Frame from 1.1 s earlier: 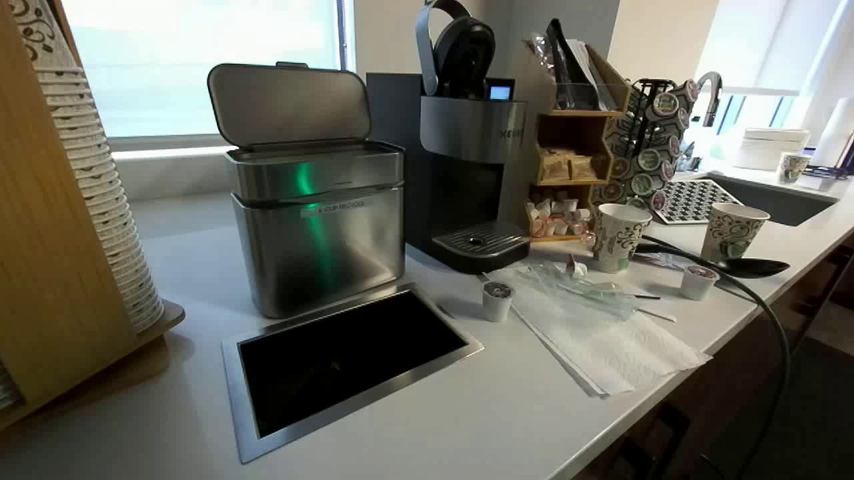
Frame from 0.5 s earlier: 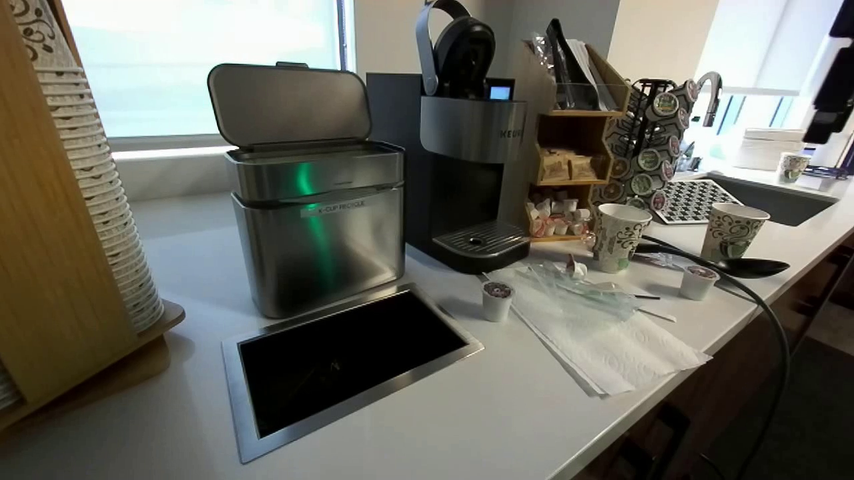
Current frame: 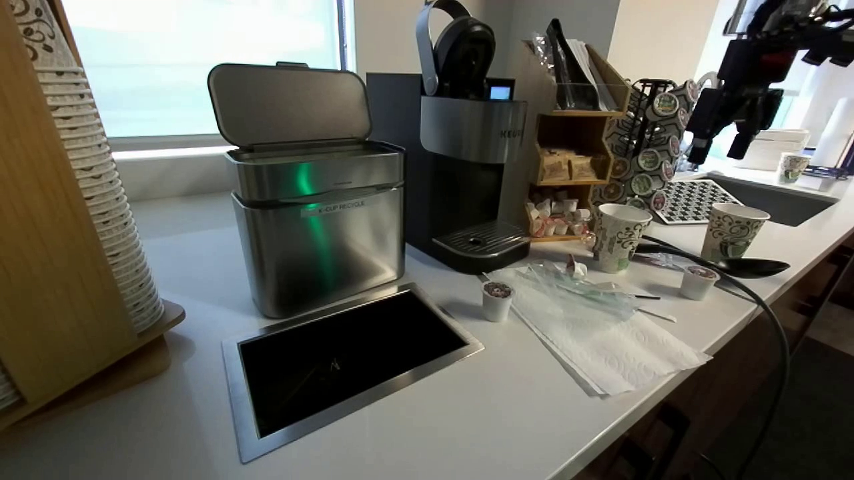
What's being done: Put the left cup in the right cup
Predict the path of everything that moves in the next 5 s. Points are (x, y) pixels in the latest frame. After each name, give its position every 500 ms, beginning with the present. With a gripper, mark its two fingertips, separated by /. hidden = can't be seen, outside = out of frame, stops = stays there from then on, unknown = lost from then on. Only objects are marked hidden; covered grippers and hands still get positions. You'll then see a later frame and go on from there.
patterned paper cup: (619, 237) (619, 237) (619, 237) (619, 237) (616, 236) (650, 212) (697, 179) (817, 121) (799, 135) (780, 149) (761, 164)
gripper: (734, 158)/(698, 163) (705, 172)/(664, 167) (660, 211)/(615, 199) (655, 218)/(610, 206) (643, 220)/(622, 214) (635, 209)/(633, 209) (731, 155)/(728, 154) outside (845, 117)/(842, 116) (829, 124)/(826, 123) (799, 149)/(796, 148)

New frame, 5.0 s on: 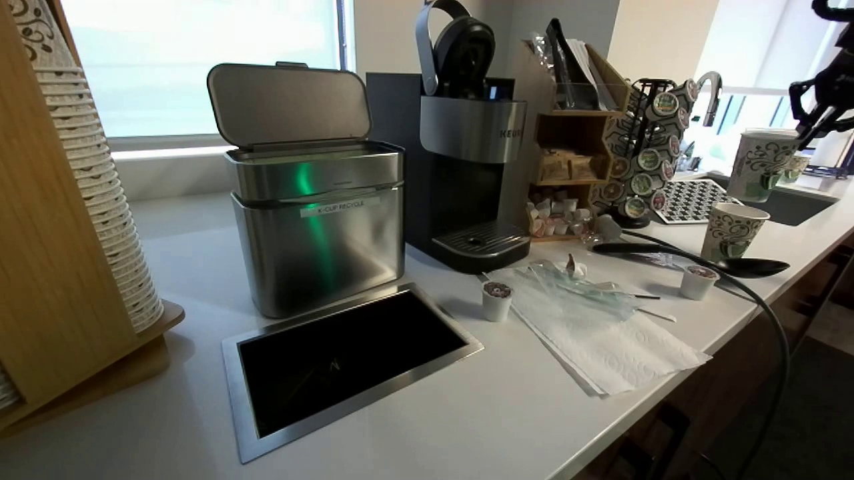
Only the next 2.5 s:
patterned paper cup: (761, 164) (752, 179) (757, 179) (754, 178) (745, 200) (736, 228)
gripper: (799, 149)/(796, 148) (788, 160)/(785, 159) (796, 159)/(793, 159) (791, 157)/(788, 156) (791, 160)/(784, 159) (824, 152)/(778, 142)

